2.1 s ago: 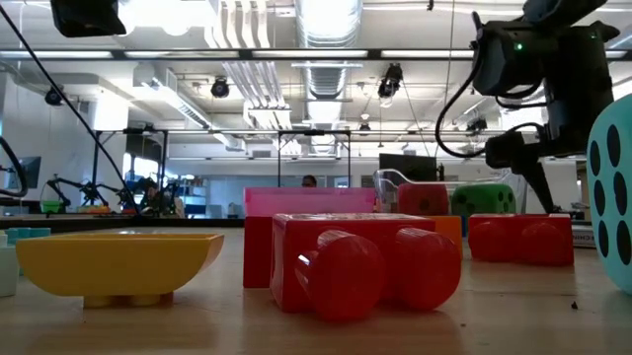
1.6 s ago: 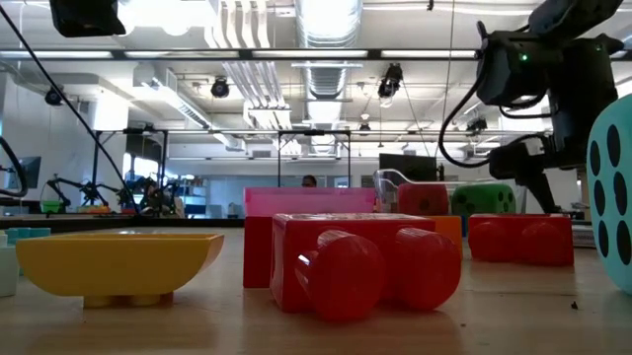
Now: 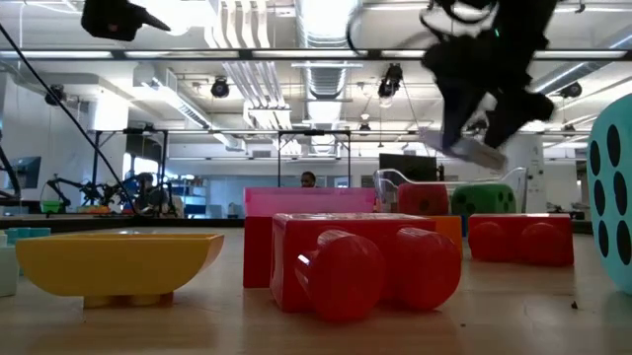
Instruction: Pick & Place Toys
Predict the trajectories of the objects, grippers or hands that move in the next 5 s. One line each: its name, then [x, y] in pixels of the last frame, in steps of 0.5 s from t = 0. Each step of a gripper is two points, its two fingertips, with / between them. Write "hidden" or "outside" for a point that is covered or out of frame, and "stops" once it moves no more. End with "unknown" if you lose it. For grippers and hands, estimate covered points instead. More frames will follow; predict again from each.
white card box: [462, 150] [381, 51] [318, 33] [307, 25] [297, 18] [288, 17] [282, 16] hidden hidden hidden hidden
robot's left gripper: [170, 30]/outside [237, 34]/outside [269, 50]/outside [275, 45]/outside [282, 19]/[287, 5] [284, 16]/[288, 3] outside outside outside outside outside
robot's right gripper: [445, 147]/[475, 161] [373, 46]/[390, 71] [314, 28]/[328, 56] [296, 8]/[308, 39] [297, 12]/[309, 41] [298, 6]/[313, 45] outside/[325, 20] outside outside/[344, 3] outside/[375, 20] outside/[385, 8]

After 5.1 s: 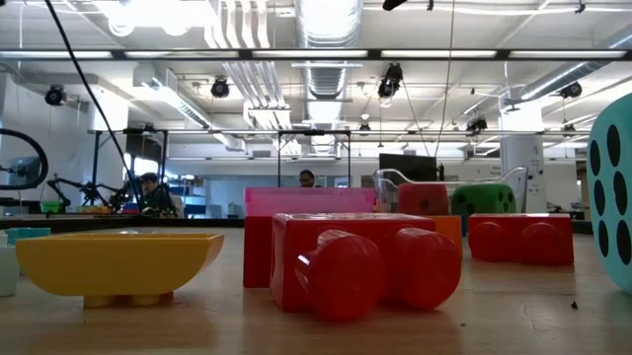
robot's left gripper: outside outside outside outside outside outside outside outside outside [82, 49]/[63, 6] [106, 64]/[96, 27]
robot's right gripper: outside/[385, 7] outside/[387, 2] outside/[390, 9] outside/[391, 13] outside/[392, 13] outside/[392, 14] outside/[392, 14] outside/[401, 10] [375, 24]/[397, 66] [377, 116]/[397, 141] [418, 211]/[426, 217]

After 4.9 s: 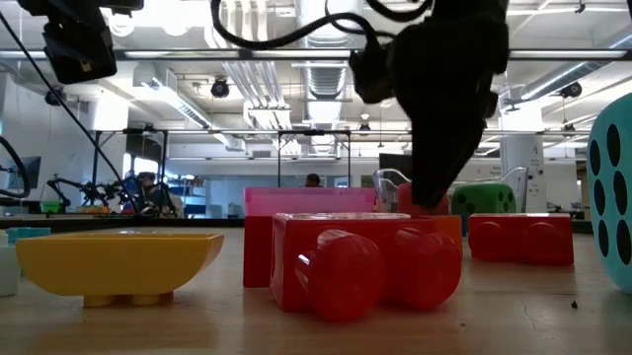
orange toy block: [419, 239] [419, 239] [419, 239] [399, 187] [374, 122] [343, 79] [318, 121] [301, 167] [298, 161] [304, 174] [306, 183]
robot's left gripper: [106, 64]/[96, 27] [109, 65]/[99, 29] [109, 66]/[100, 30] [108, 67]/[99, 31] [109, 67]/[107, 32] [128, 49]/[129, 11] [138, 55]/[147, 20] stops
robot's right gripper: [418, 204]/[426, 209] [408, 230]/[417, 232] [403, 264]/[410, 258] [410, 244]/[413, 243] [374, 111]/[385, 124] [339, 80]/[349, 92] [312, 126]/[321, 133] [299, 178]/[307, 182] [302, 169]/[309, 172] [303, 176]/[310, 178] [307, 190]/[314, 191]

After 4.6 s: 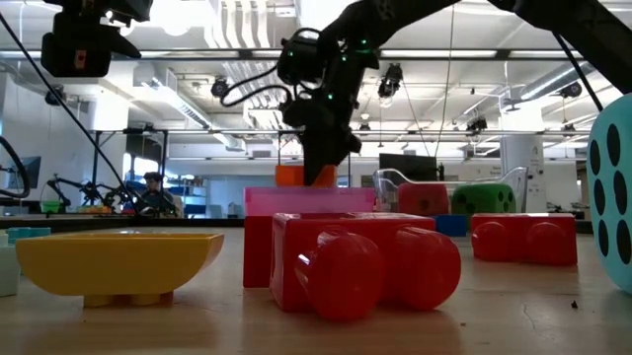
orange toy block: [305, 177] [307, 184] [310, 195] [312, 200] stops
robot's left gripper: [138, 55]/[147, 20] [138, 55]/[146, 20] [138, 55]/[146, 20] [138, 55]/[146, 20] [138, 55]/[147, 20] [162, 67]/[171, 38] [172, 58]/[177, 26] [180, 45]/[184, 11] [189, 24]/outside stops
robot's right gripper: [307, 184]/[314, 186] [307, 191]/[314, 192] [309, 196]/[320, 197] [304, 186]/[324, 189] [339, 121]/[361, 135] [437, 81]/[460, 100] [489, 151]/[505, 169] [500, 199]/[512, 211] [524, 238]/[532, 245] [535, 257]/[540, 262] [539, 259]/[542, 262]

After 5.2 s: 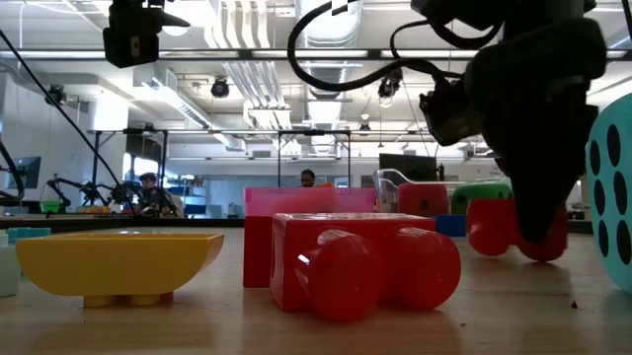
orange toy block: [312, 200] [312, 200] [312, 200] [312, 200] [312, 200] [312, 200] [312, 200] [310, 200] [308, 200] [302, 203] [297, 207]
red two-stud toy block: [516, 229] [496, 206] [439, 174] [383, 142] [344, 132] [332, 157] [330, 184] [334, 203] [334, 208] [331, 210] [330, 212]
robot's left gripper: [188, 24]/outside [188, 24]/outside [188, 24]/outside [187, 26]/outside [183, 33]/outside [183, 34]/outside [177, 43]/[184, 7] stops
robot's right gripper: [531, 248]/[533, 251] [512, 222]/[513, 222] [415, 116]/[416, 116] [359, 107]/[359, 108] [334, 144]/[334, 145] [322, 161]/[322, 161] [329, 195]/[329, 195] [337, 218]/[337, 218] [333, 220]/[334, 220] stops

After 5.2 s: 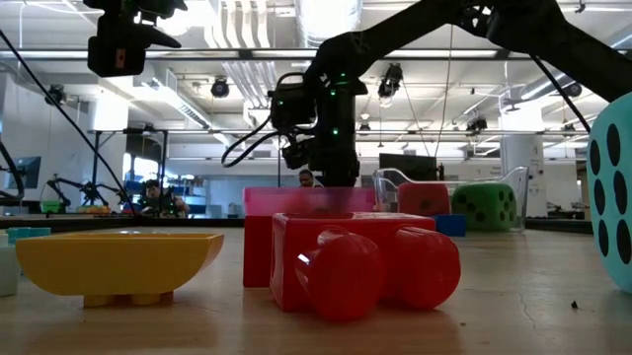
robot's right gripper: [335, 222]/[335, 222] [334, 216]/[336, 215] [329, 177]/[332, 180] [338, 133]/[342, 141] [334, 62]/[338, 73] [385, 72]/[385, 73] [428, 136]/[427, 138] [400, 131]/[405, 144] [345, 108]/[377, 157] [361, 182]/[398, 212] [344, 255]/[381, 265]

